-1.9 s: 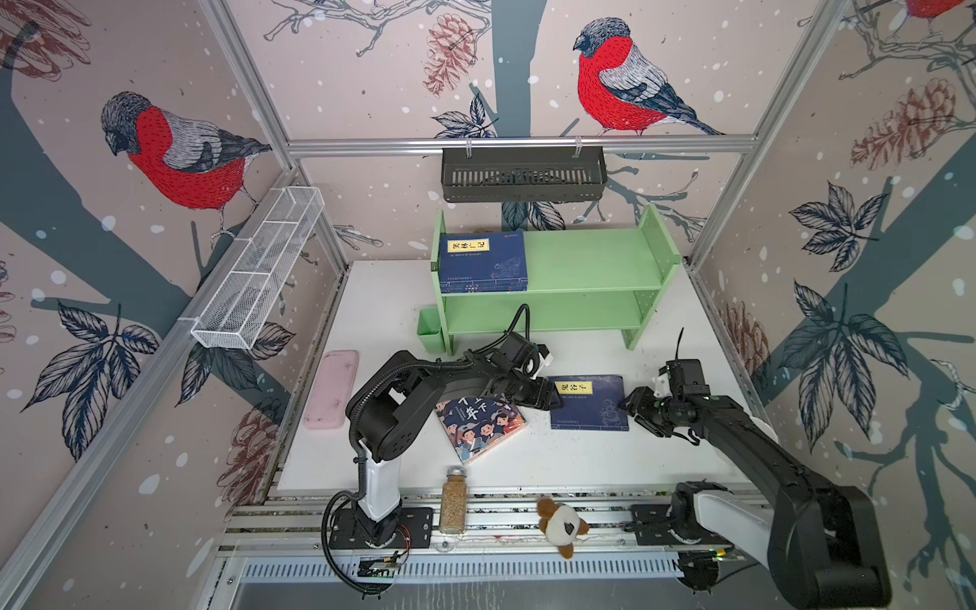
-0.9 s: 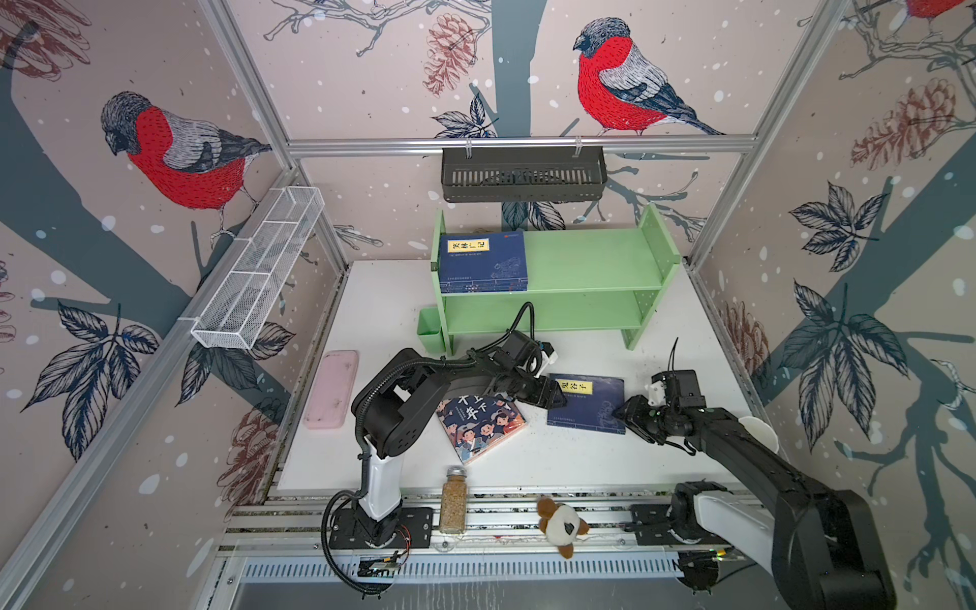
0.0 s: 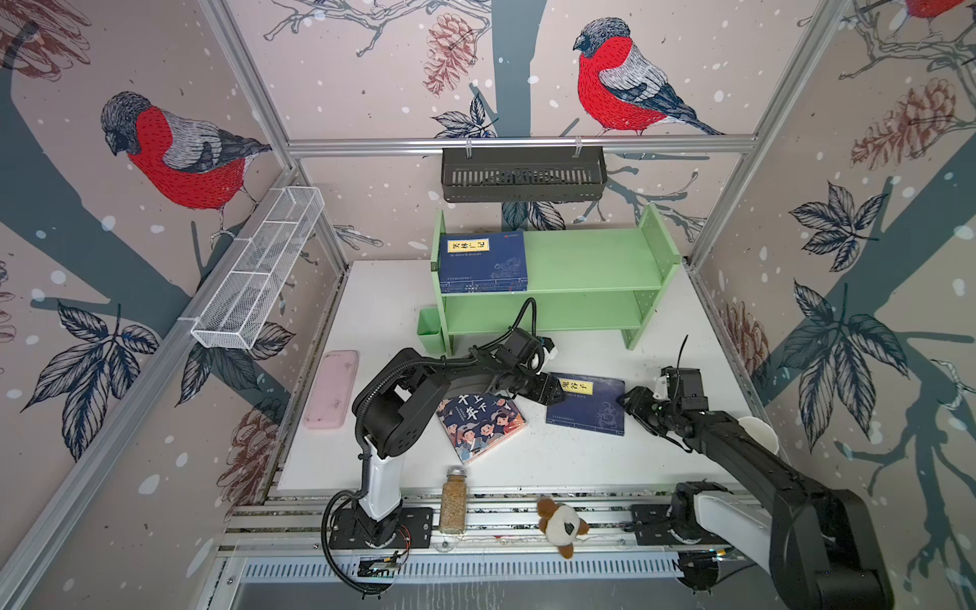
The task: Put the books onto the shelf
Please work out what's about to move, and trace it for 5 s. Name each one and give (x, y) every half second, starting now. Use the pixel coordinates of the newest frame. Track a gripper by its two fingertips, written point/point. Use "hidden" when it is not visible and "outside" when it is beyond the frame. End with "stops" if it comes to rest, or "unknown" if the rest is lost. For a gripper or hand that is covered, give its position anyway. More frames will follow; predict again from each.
blue book with yellow label: (586, 404) (586, 404) (583, 407) (581, 409) (583, 409) (583, 410) (586, 398) (589, 386) (592, 384) (592, 381) (574, 356)
robot's left gripper: (544, 392)/(563, 399) (548, 391)/(567, 398) (547, 389)/(566, 397) (547, 389)/(565, 398) (548, 390)/(566, 399) (549, 390)/(567, 399) (542, 391)/(562, 401) (531, 366)/(551, 378) (533, 384)/(548, 398) (535, 382)/(547, 400) (509, 336)/(521, 360)
robot's right gripper: (619, 402)/(633, 414) (612, 409)/(623, 419) (611, 418)/(618, 424) (610, 420)/(620, 428) (608, 411)/(619, 421) (613, 414)/(616, 417) (616, 402)/(617, 403) (618, 386)/(619, 387) (620, 384)/(621, 384) (620, 379)/(621, 380) (613, 369)/(613, 369)

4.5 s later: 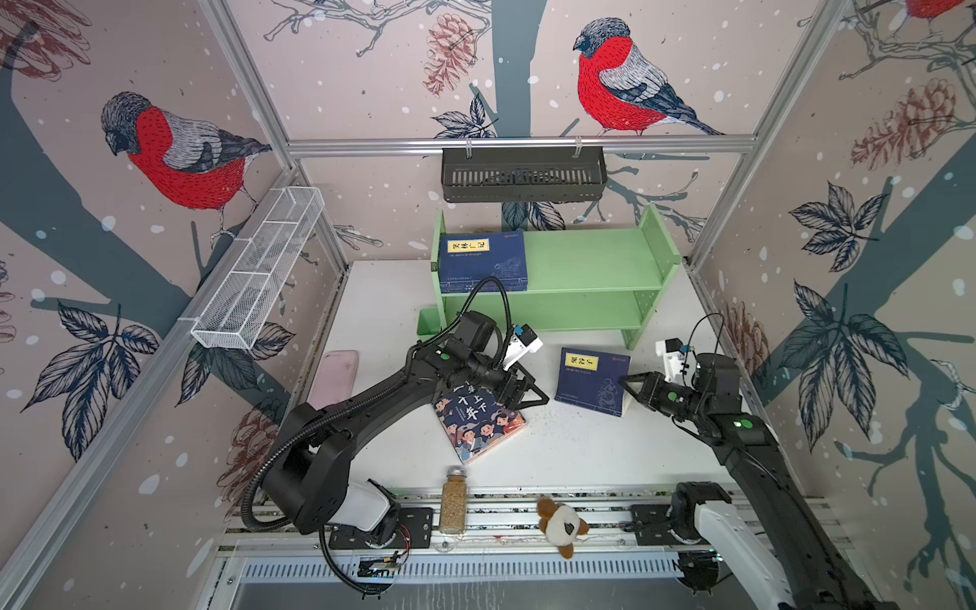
blue book with yellow label: (592, 381) (574, 356) (557, 331) (539, 308) (518, 305) (500, 310) (499, 315) (500, 313) (501, 310) (501, 305) (520, 265)
robot's left gripper: (535, 382)/(547, 400) (509, 336)/(521, 360) (450, 300)/(469, 317) (447, 312)/(448, 329) (460, 322)/(456, 336) (465, 321)/(462, 326) (463, 321)/(463, 322) (464, 317)/(464, 318) (465, 312)/(464, 313) (465, 313)/(461, 320) (438, 293)/(439, 302)
robot's right gripper: (620, 379)/(621, 380) (613, 369)/(613, 369) (599, 347)/(599, 346) (586, 301)/(586, 300) (566, 294)/(566, 293) (549, 304)/(549, 304) (545, 310)/(545, 309) (563, 303)/(568, 298) (544, 317)/(547, 311) (535, 299)/(535, 299) (558, 260)/(557, 260)

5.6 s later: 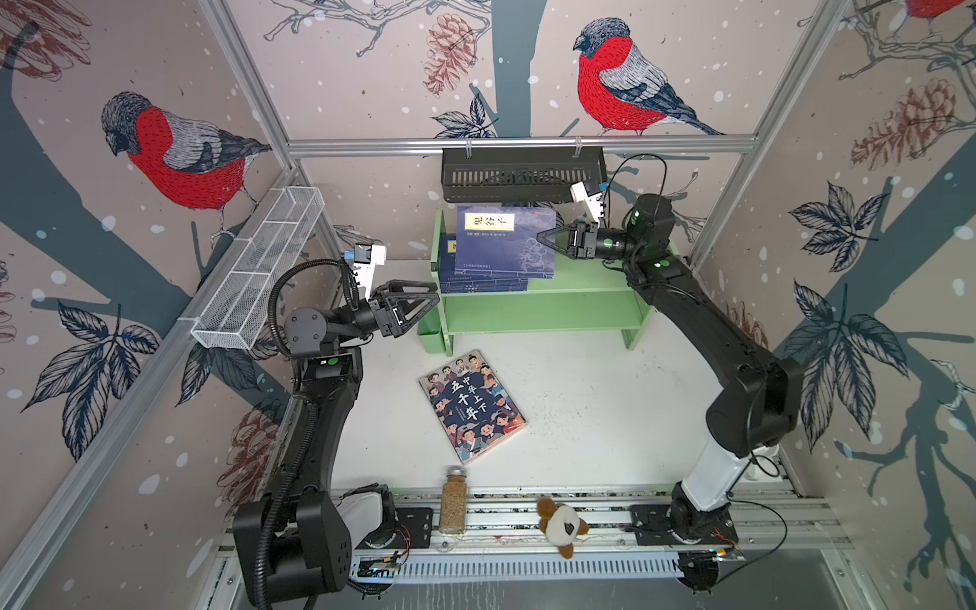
blue book with yellow label: (505, 242) (496, 244) (493, 247) (493, 250) (494, 252) (494, 253) (493, 255) (491, 255) (487, 254) stops
robot's left gripper: (435, 285)/(437, 296) (427, 266)/(432, 277) (426, 264)/(432, 273) (426, 265)/(432, 274) (426, 267)/(432, 276) (427, 273)/(433, 280) stops
robot's right gripper: (537, 237)/(537, 237) (523, 238)/(523, 239) (520, 241)/(520, 242) (518, 240)/(521, 244) (522, 236)/(529, 242) (525, 246)/(534, 250) (531, 251)/(533, 252) (531, 251)/(532, 252) (527, 251)/(528, 251) stops

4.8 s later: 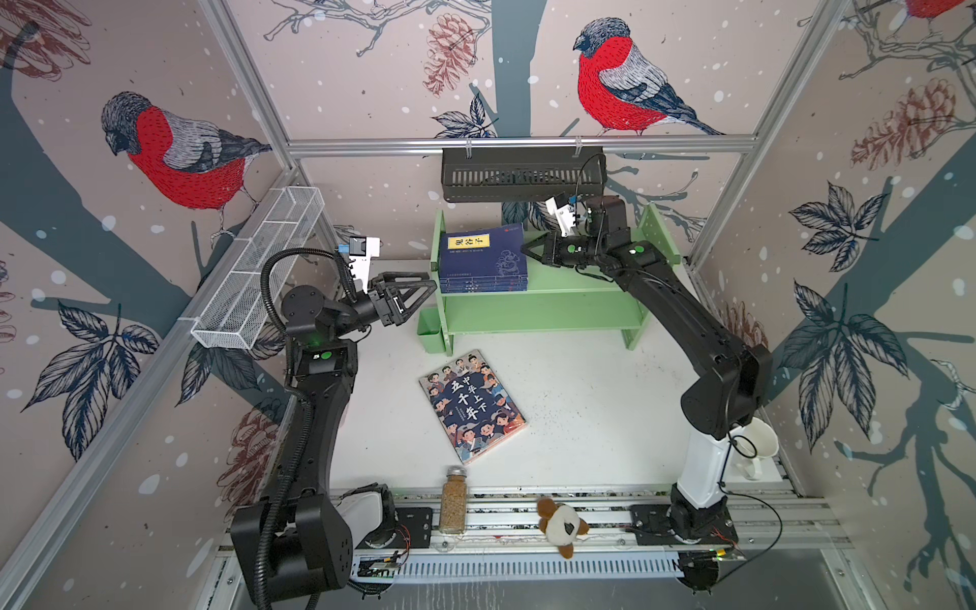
robot's left gripper: (427, 275)/(434, 284) (427, 275)/(434, 284) (427, 275)/(434, 284) (424, 273)/(434, 280) (416, 302)/(435, 298) stops
robot's right gripper: (521, 249)/(522, 250) (520, 250)/(521, 251) (520, 252)/(524, 253) (534, 236)/(542, 238) (528, 249)/(528, 249) (520, 249)/(520, 249) (520, 250)/(520, 250) (519, 249)/(519, 249) (518, 247)/(518, 247) (521, 244)/(524, 244) (529, 287)/(530, 287)

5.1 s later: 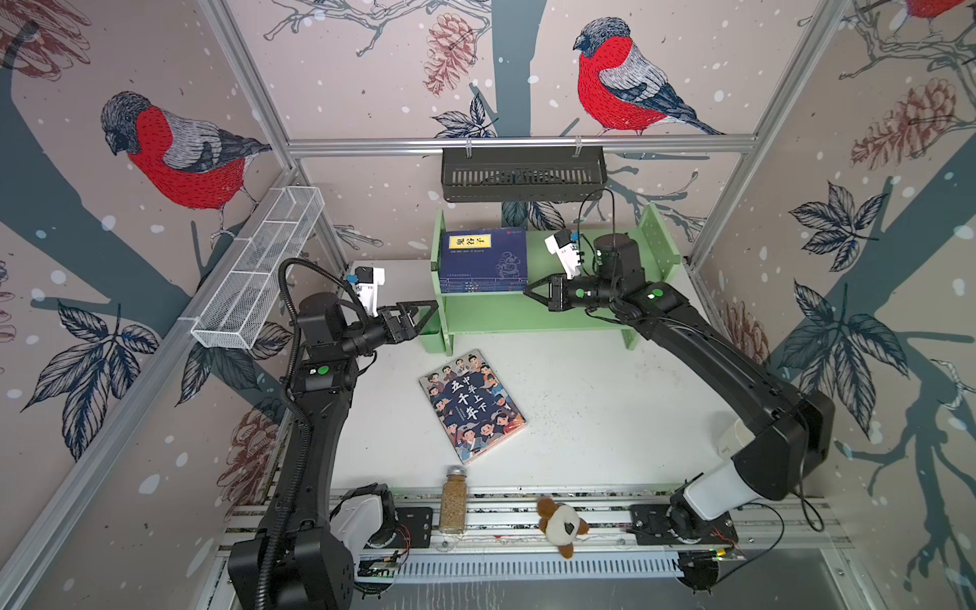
robot's left gripper: (418, 307)/(436, 304) (418, 308)/(436, 305) (418, 308)/(436, 305) (417, 309)/(436, 306) (418, 359)/(436, 340) (419, 397)/(437, 371) (418, 403)/(437, 377) (411, 388)/(433, 367) (409, 370)/(434, 356) (416, 366)/(442, 356) (423, 372)/(448, 362)
robot's right gripper: (524, 290)/(525, 290) (520, 291)/(520, 291) (522, 286)/(523, 286) (523, 288)/(526, 288) (529, 359)/(537, 356) (535, 394)/(548, 395) (535, 400)/(549, 406) (526, 421)/(542, 429) (515, 428)/(531, 438) (509, 424)/(525, 435) (508, 419)/(523, 430)

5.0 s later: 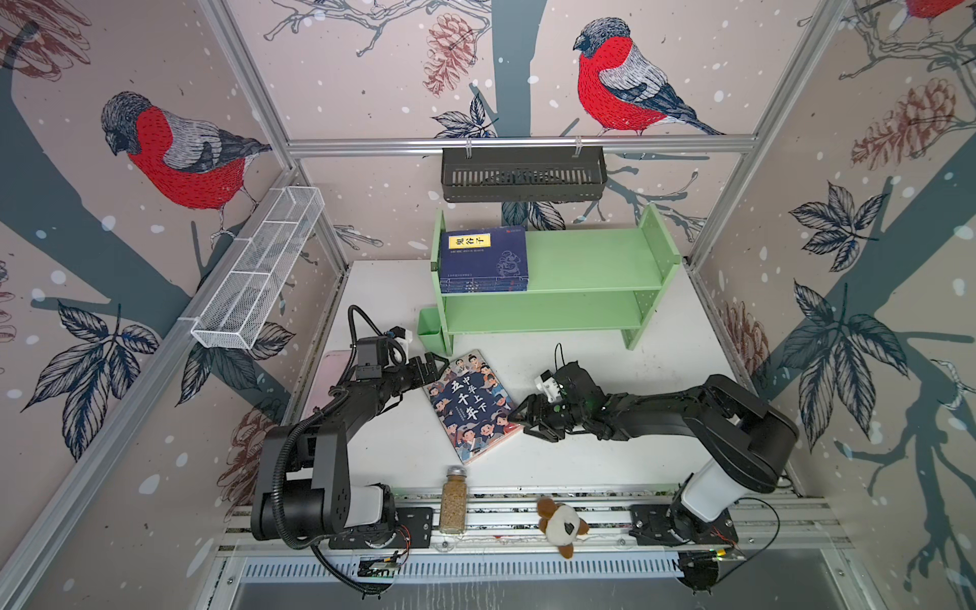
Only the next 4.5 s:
robot's right gripper: (508, 419)/(523, 430) (508, 413)/(522, 424) (510, 401)/(523, 412) (515, 405)/(529, 415) (511, 416)/(526, 426) (509, 413)/(523, 423) (518, 395)/(532, 405) (527, 380)/(542, 385) (525, 404)/(540, 409) (522, 416)/(537, 424)

